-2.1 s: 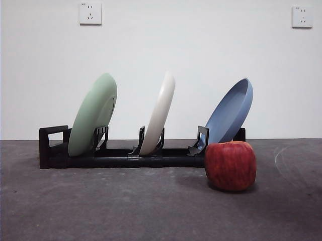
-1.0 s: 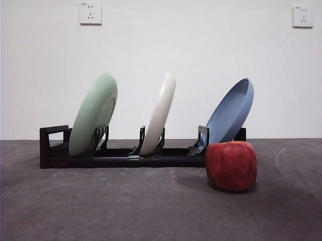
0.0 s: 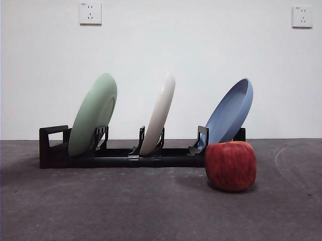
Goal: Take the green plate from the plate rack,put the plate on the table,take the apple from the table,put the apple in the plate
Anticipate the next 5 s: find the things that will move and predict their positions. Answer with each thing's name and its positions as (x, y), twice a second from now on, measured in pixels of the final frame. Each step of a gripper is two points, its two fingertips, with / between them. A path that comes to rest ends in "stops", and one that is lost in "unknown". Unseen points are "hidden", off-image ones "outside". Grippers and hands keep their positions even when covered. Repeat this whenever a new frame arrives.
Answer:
green plate: (93, 114) (93, 114) (93, 114) (93, 114) (93, 114) (95, 113) (102, 92) (106, 30) (80, 19) (40, 45) (83, 124)
left gripper: outside outside outside (73, 30)/(102, 19) (89, 70)/(120, 62) (103, 84)/(120, 82) (117, 65)/(122, 65) outside outside (43, 17)/(49, 18) (118, 104)/(124, 108)

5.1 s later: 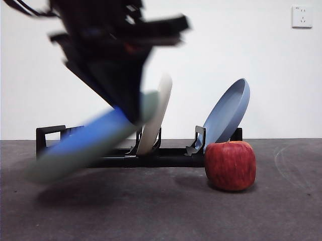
green plate: (93, 137) (121, 168) (118, 182) (111, 187) stops
red apple: (230, 166) (230, 166) (230, 166) (230, 166) (230, 166) (230, 166) (230, 166) (230, 166) (230, 166) (230, 166) (205, 126)
left gripper: (131, 119)/(137, 124) (159, 163)/(164, 169) (151, 191)/(157, 199) (119, 204)/(141, 227) (149, 65)/(176, 60) outside outside outside outside outside outside
right gripper: outside outside outside outside outside outside (242, 54)/(292, 74) (211, 91)/(260, 104) (207, 117)/(258, 124) (206, 148)/(254, 149) (186, 117)/(228, 120)

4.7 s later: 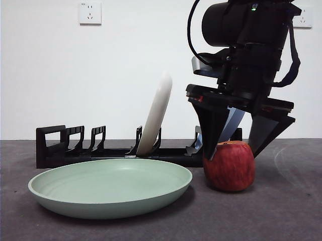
red apple: (229, 166) (182, 93) (101, 78) (115, 160) (115, 165) stops
right gripper: (209, 160)/(252, 158) (166, 81)/(207, 87) (77, 64)/(129, 78) (92, 155)/(139, 149) (93, 161)/(140, 154) (88, 162)/(144, 156) (95, 150)/(155, 147) (142, 73)/(196, 84) outside outside outside

